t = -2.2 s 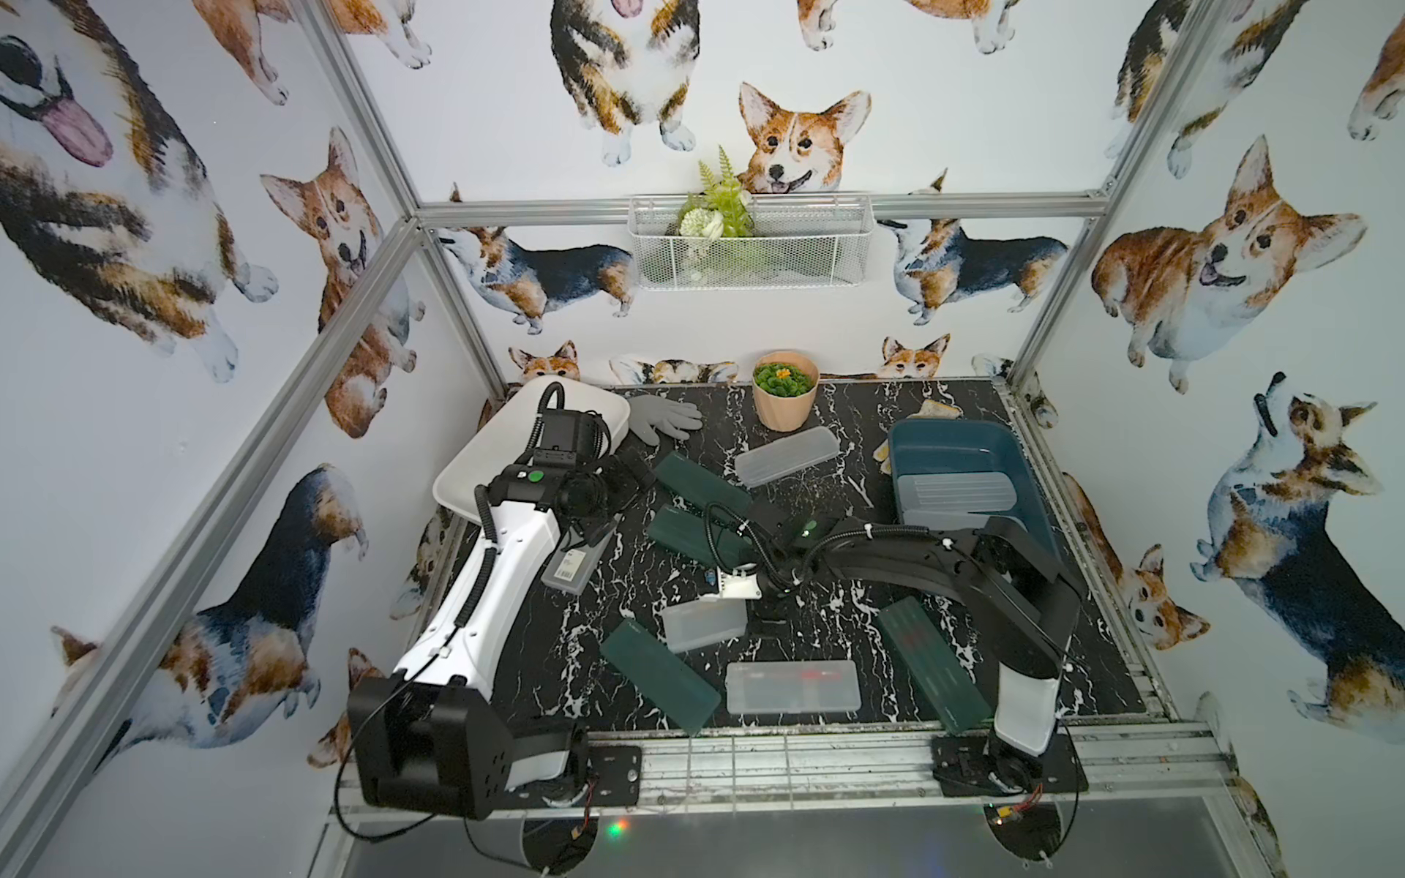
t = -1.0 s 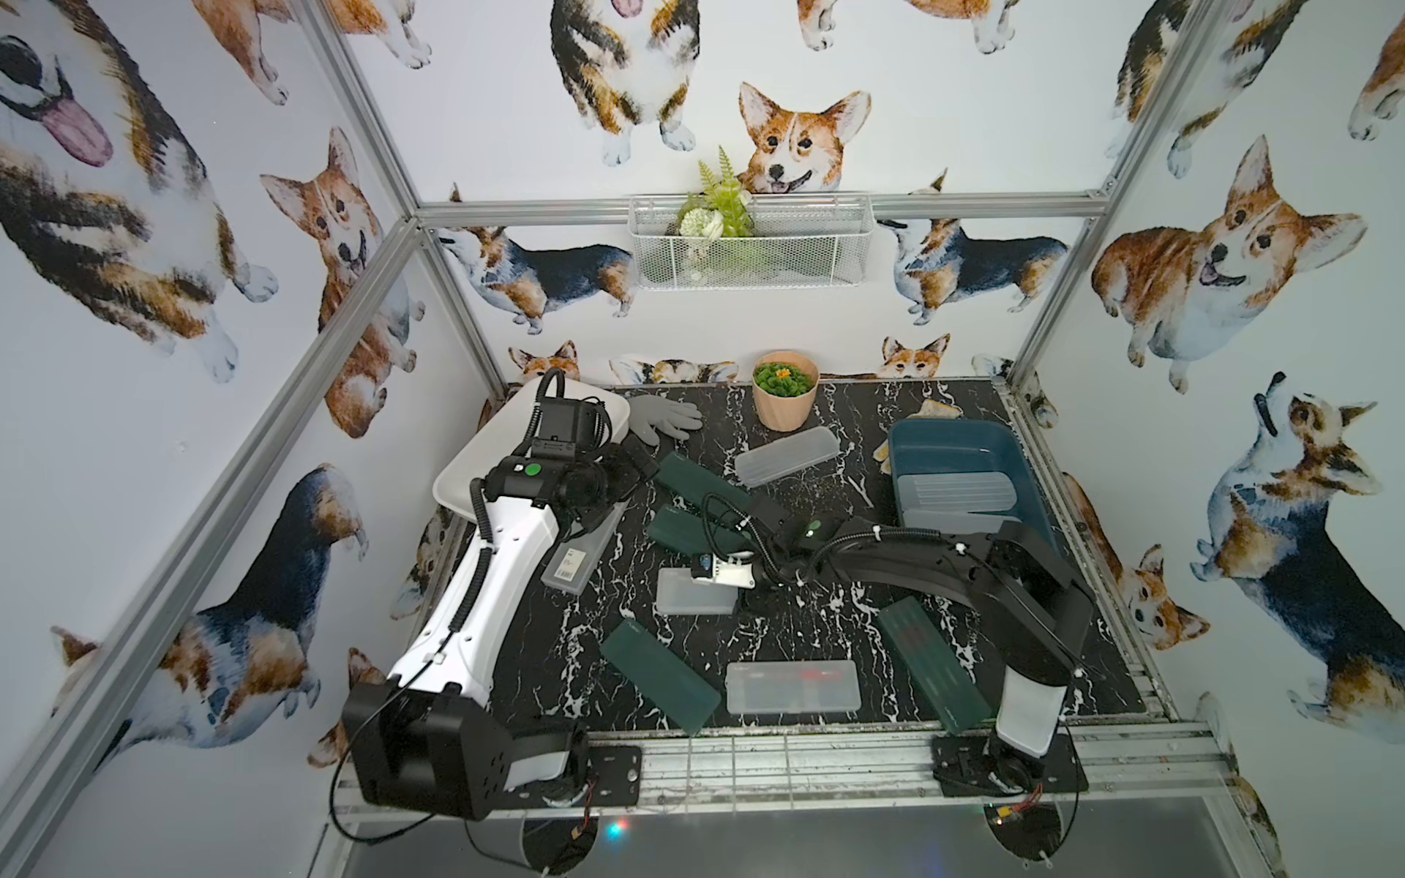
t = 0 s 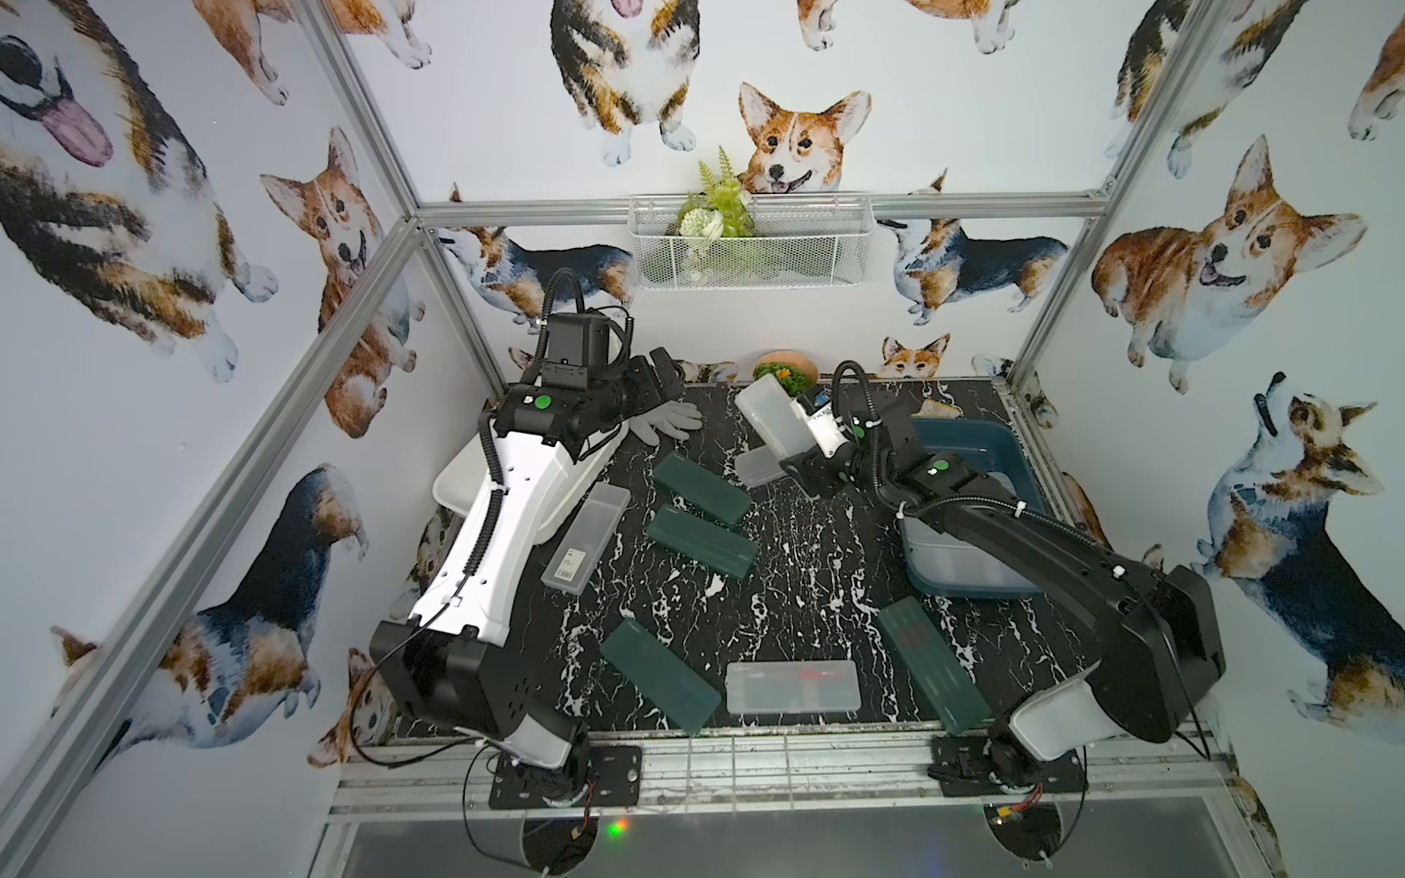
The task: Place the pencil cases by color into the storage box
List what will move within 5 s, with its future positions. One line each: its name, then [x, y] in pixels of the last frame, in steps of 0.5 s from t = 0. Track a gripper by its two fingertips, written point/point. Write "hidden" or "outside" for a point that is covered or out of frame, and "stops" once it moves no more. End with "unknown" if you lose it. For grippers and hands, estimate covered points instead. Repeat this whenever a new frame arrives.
frosted clear pencil case: [779, 421] [871, 451] [943, 474] [941, 469] [947, 457] stops
left gripper: [670, 402]/[676, 371] [725, 429]/[735, 399] [768, 453]/[782, 424] [771, 468]/[789, 436] [780, 479]/[806, 446] [786, 489]/[817, 459] [786, 489]/[817, 459] [786, 489]/[818, 459] [785, 489]/[818, 459] [781, 489]/[814, 459] [777, 490]/[807, 457]
right gripper: [795, 470]/[814, 450] [872, 471]/[891, 457] [933, 474]/[954, 466] [935, 479]/[960, 474] [934, 470]/[961, 464] [926, 461]/[957, 457] [926, 463]/[958, 459] [926, 466]/[959, 461] [924, 465]/[956, 461] [913, 449]/[938, 452] [896, 438]/[918, 446]

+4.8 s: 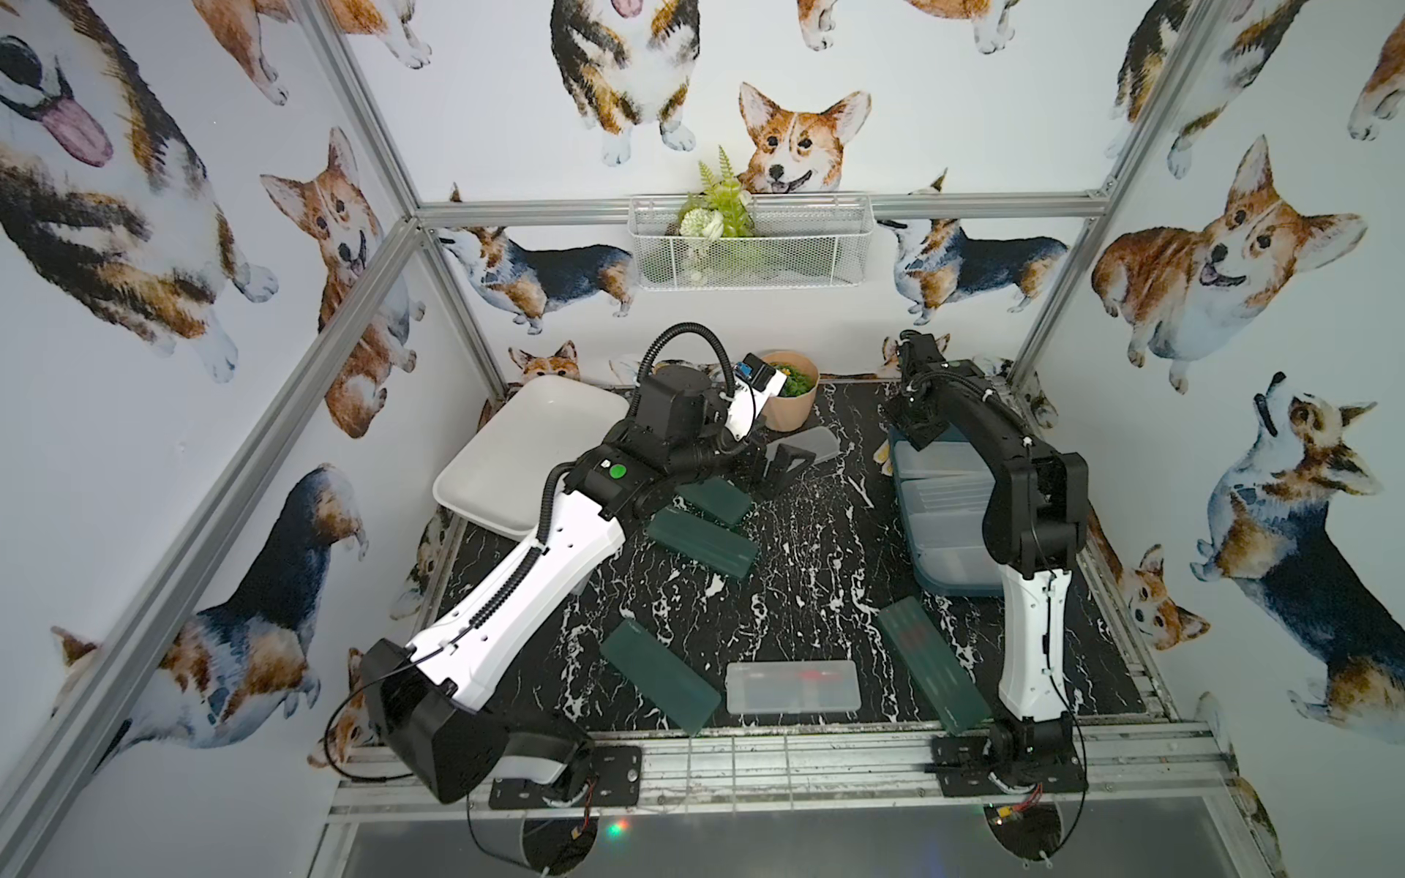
frosted clear pencil case: [946, 457] [946, 459] [944, 459] [936, 459] [912, 463] [878, 473] [859, 484] [850, 494] stops
teal storage box: [973, 507] [975, 507] [968, 509] [974, 506] [961, 501] [933, 497] [919, 499] stops
cream and yellow glove: [915, 435] [915, 435] [911, 437] [897, 446] hidden [889, 432] stops
left gripper: [779, 489]/[810, 457] [773, 492]/[801, 459] [768, 492]/[799, 459] [756, 484]/[787, 449] [728, 457]/[750, 422] [703, 439]/[716, 406] [693, 443]/[699, 412] [689, 452]/[687, 421] [696, 514]/[693, 481] [702, 575]/[698, 540] [663, 597]/[675, 562]
right gripper: [902, 439]/[924, 446] [887, 437]/[909, 448] [882, 432]/[907, 443] [870, 448]/[896, 454] [853, 465]/[878, 467] [828, 507]/[851, 502] [814, 544]/[835, 534] [810, 566]/[828, 553] [819, 574]/[836, 561] [828, 582]/[845, 569] [825, 605]/[842, 590]

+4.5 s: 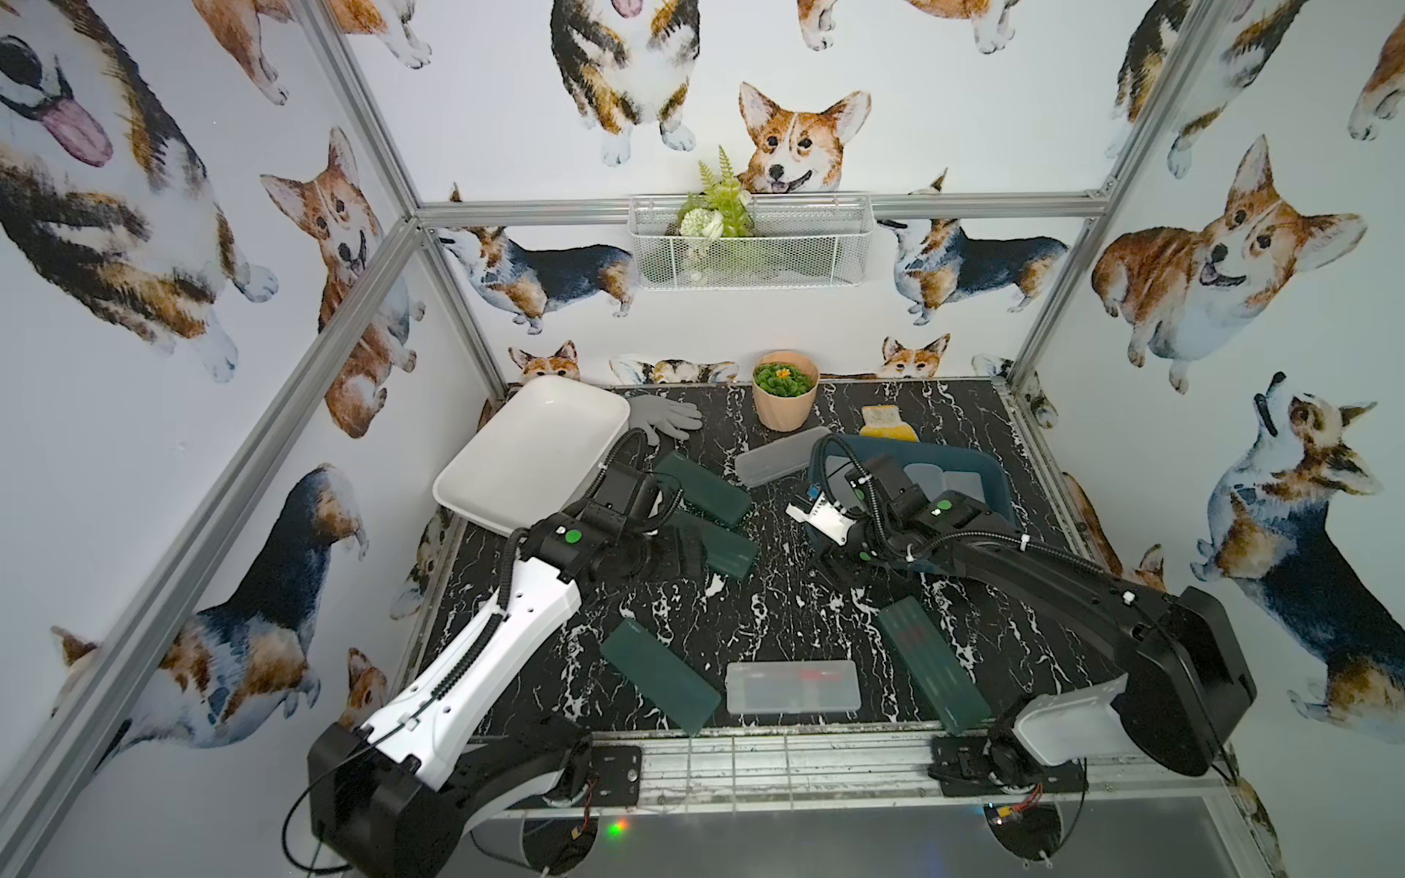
left gripper: [702, 575]/[698, 540] [663, 597]/[675, 562] [623, 619]/[652, 584] [700, 621]/[718, 589] [730, 641]/[747, 614] [739, 669]/[763, 656] [751, 673]/[778, 671] [738, 665]/[765, 661] [740, 665]/[770, 662] [742, 658]/[773, 657] [742, 650]/[774, 649]
right gripper: [828, 582]/[845, 569] [825, 605]/[842, 590] [823, 628]/[839, 612] [840, 632]/[859, 619] [855, 644]/[875, 632] [855, 662]/[878, 653] [843, 673]/[869, 666] [836, 674]/[862, 666] [833, 674]/[859, 665] [829, 666]/[856, 658] [826, 657]/[852, 650]

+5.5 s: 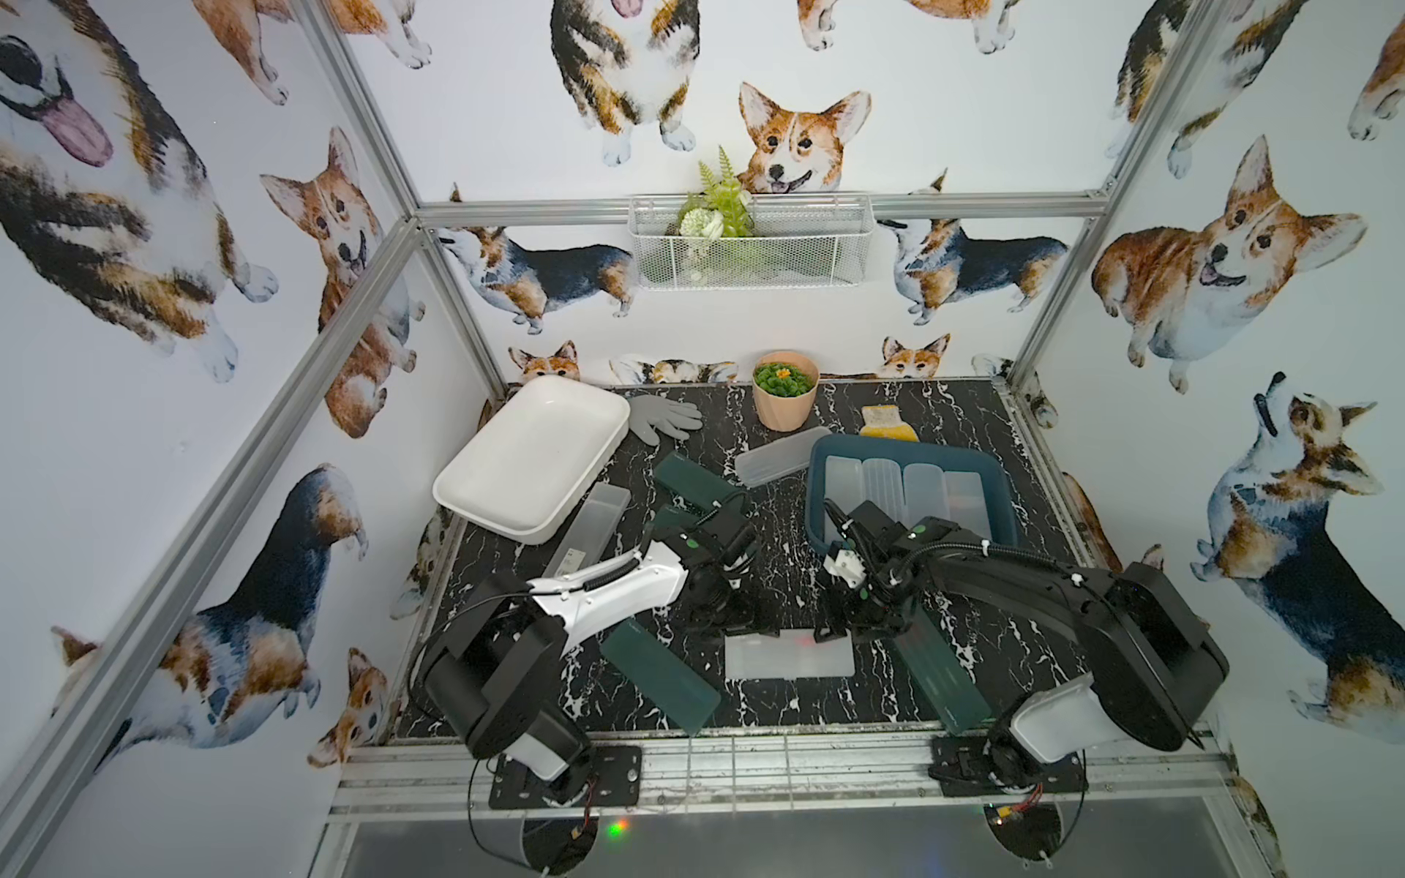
clear pencil case with red marks: [788, 654] [780, 612] [774, 589] [773, 593] [773, 593] [773, 593] [773, 593] [773, 593] [774, 589] [778, 581] [782, 572]
left gripper: [740, 634]/[773, 634] [726, 574]/[755, 563] [707, 534]/[729, 514] [680, 528]/[697, 506] [696, 525]/[707, 499] [729, 549]/[744, 523] [761, 589]/[788, 567] [783, 604]/[810, 582] [793, 604]/[820, 582] [795, 594]/[823, 571] [796, 584]/[826, 560]
right gripper: [819, 639]/[845, 634] [819, 591]/[845, 586] [808, 569]/[836, 572] [778, 587]/[808, 596] [785, 543]/[811, 558] [826, 492]/[846, 513] [868, 474]/[885, 496] [882, 478]/[900, 501] [899, 477]/[917, 505] [912, 480]/[931, 511] [925, 482]/[945, 518]

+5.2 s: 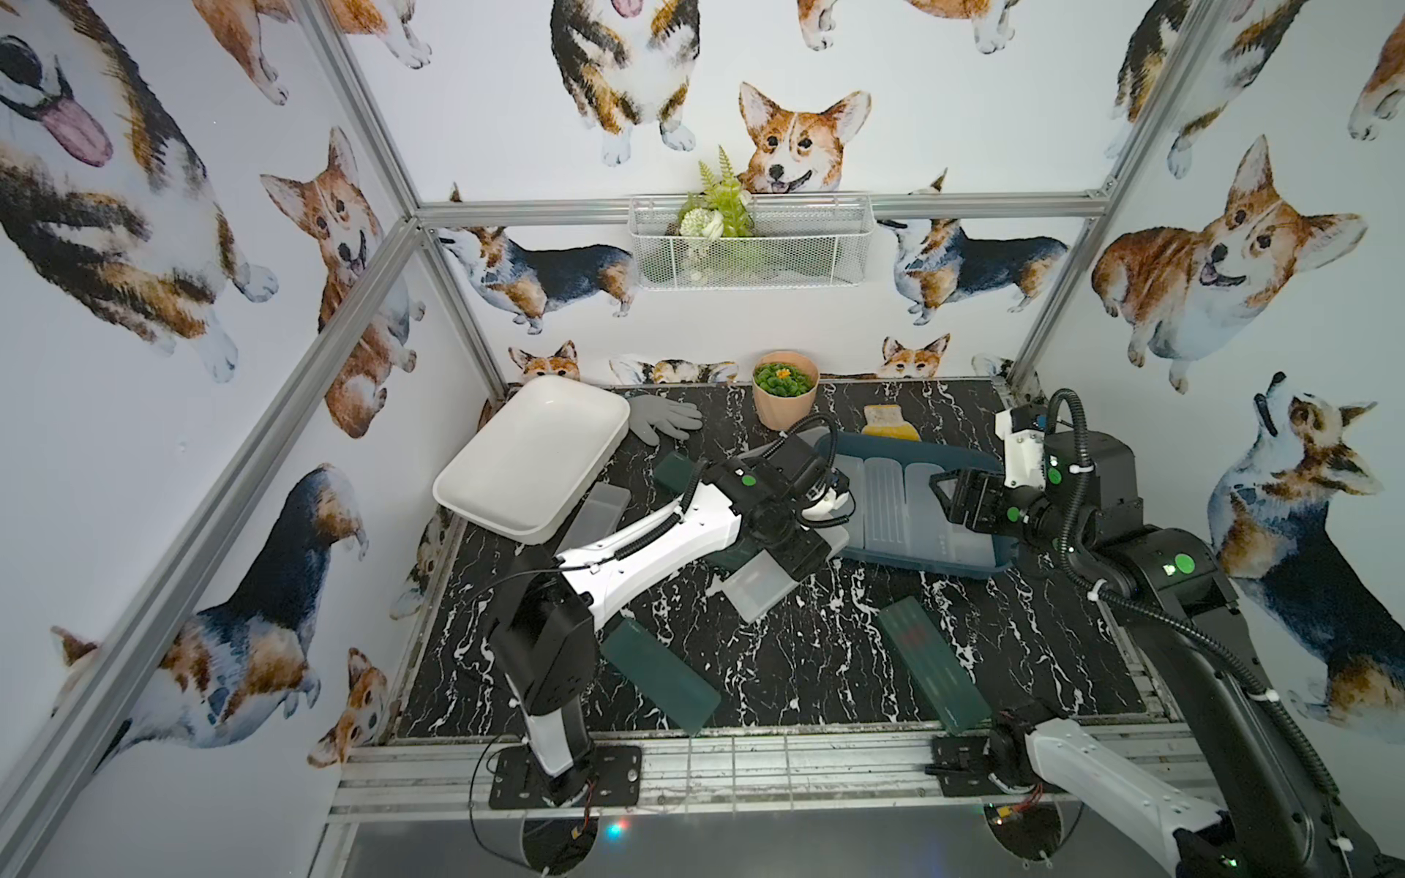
clear pencil case with red marks: [784, 569] [842, 497] [854, 476] [847, 493] [841, 500] stops
left gripper: [797, 579]/[828, 555] [856, 498]/[878, 471] [845, 461]/[880, 459] [834, 476]/[871, 475] [828, 489]/[865, 492] [834, 485]/[874, 485] [768, 439]/[799, 432] [677, 477]/[687, 451] [688, 486]/[700, 458] [725, 487]/[743, 463] [762, 487]/[786, 468]
right gripper: [931, 483]/[951, 520] [944, 495]/[962, 539] [948, 518]/[966, 562] [945, 518]/[960, 562] [942, 514]/[957, 558] [937, 507]/[953, 549] [926, 483]/[942, 522] [824, 465]/[838, 499] [825, 474]/[842, 507] [853, 491]/[873, 524] [880, 507]/[905, 540]

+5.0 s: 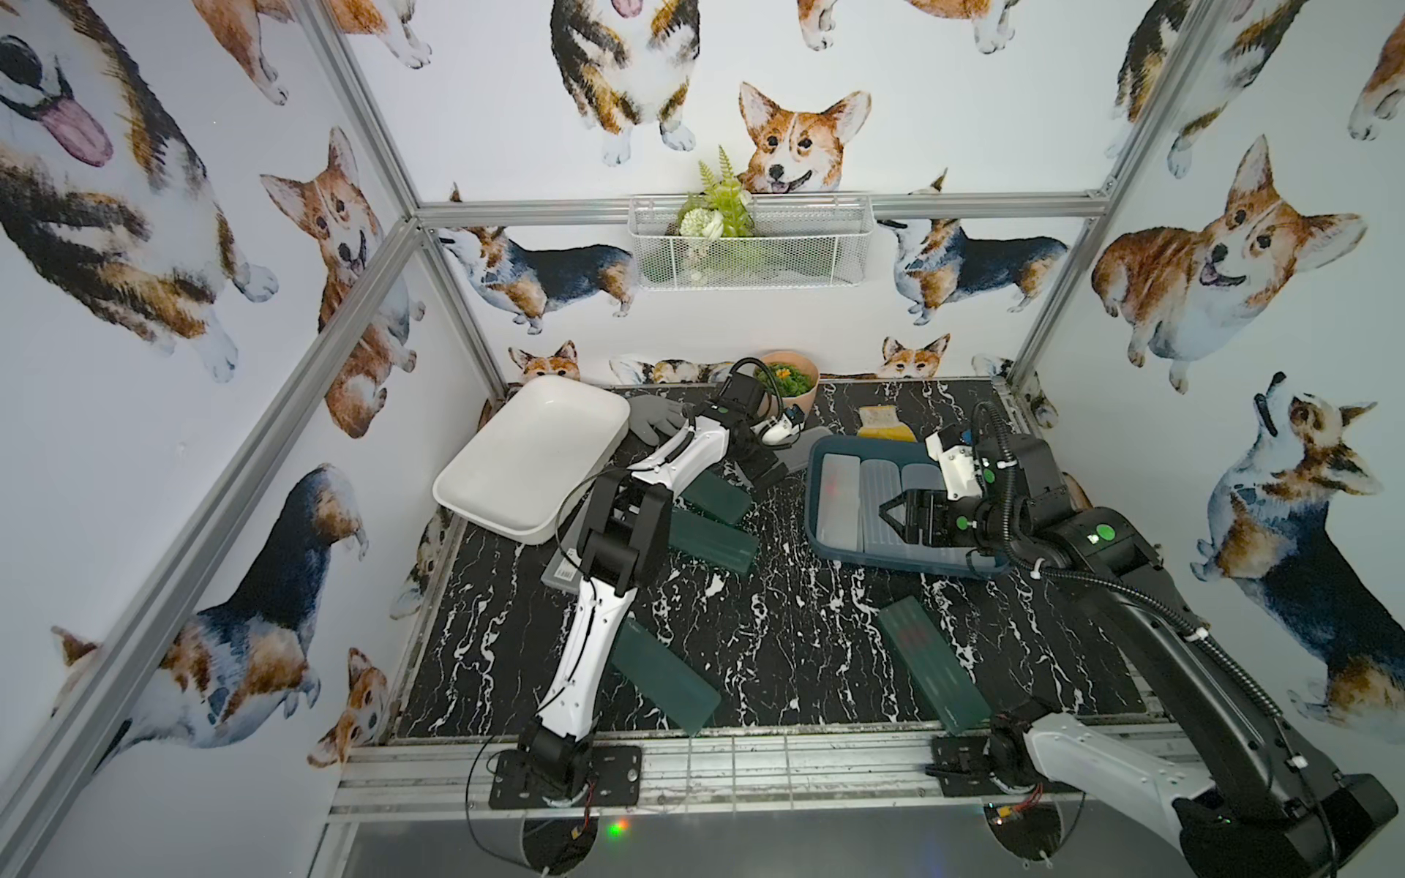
rounded translucent pencil case: [786, 457] [786, 457] [786, 455] [786, 452] [787, 452] [788, 452] [788, 452] [787, 454] [778, 464] [762, 479] [735, 484]
left gripper: [762, 487]/[786, 468] [762, 487]/[786, 468] [762, 486]/[786, 466] [762, 479]/[784, 458] [762, 482]/[785, 460] [766, 489]/[789, 468] [764, 488]/[787, 468] [760, 489]/[782, 469] [756, 499]/[779, 476] [740, 512]/[764, 488] [709, 524]/[739, 514]

